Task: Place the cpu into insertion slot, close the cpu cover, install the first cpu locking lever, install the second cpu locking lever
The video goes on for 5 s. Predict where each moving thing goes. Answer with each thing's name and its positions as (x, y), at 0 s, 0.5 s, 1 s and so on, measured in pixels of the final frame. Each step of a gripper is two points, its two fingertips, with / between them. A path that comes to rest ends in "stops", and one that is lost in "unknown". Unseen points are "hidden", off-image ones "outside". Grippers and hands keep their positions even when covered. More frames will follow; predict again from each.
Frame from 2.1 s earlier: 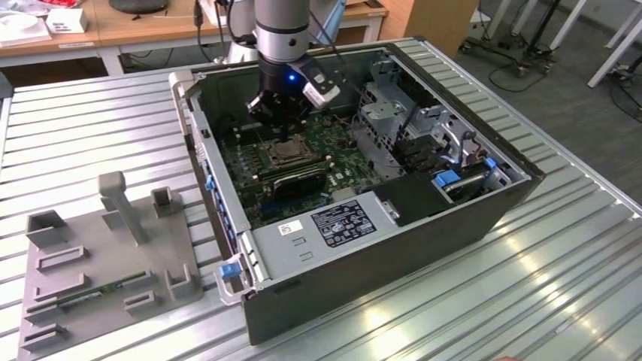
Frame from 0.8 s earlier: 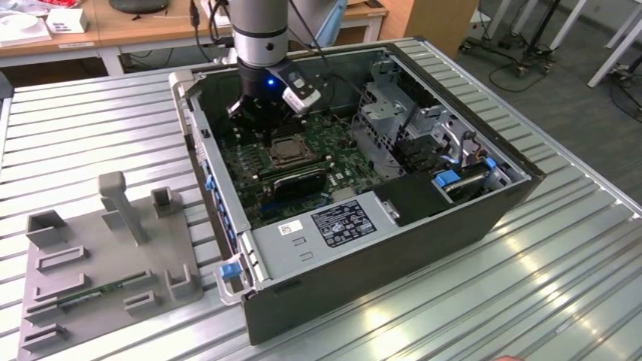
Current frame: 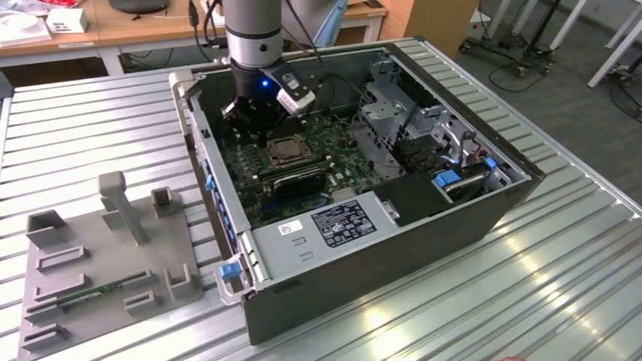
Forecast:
gripper: (264, 147)/(264, 147) (264, 146)/(264, 146) (262, 146)/(262, 146) (259, 146)/(258, 146) (256, 145)/(255, 145) (254, 142)/(253, 142) (252, 141)/(251, 141) (251, 140)/(251, 140) (252, 137)/(252, 137) stops

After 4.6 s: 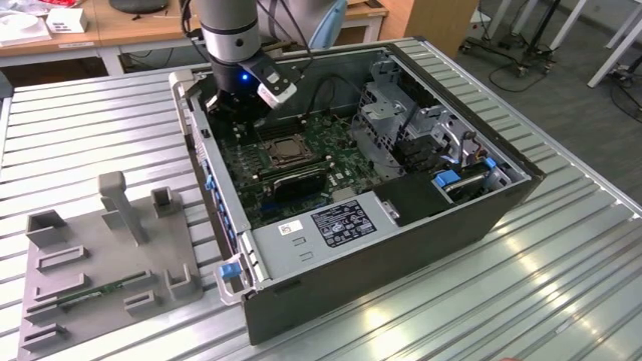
metal cpu locking lever: (258, 133) (258, 133) (258, 133) (260, 132) (263, 131) (267, 131) (271, 130) (275, 130) stops
gripper: (252, 136)/(252, 136) (251, 132)/(250, 132) (251, 132)/(251, 132) (254, 131)/(254, 131) (258, 131)/(257, 131) (261, 130)/(261, 130) (265, 129)/(265, 130) (268, 129)/(268, 129) (271, 128)/(270, 128) stops

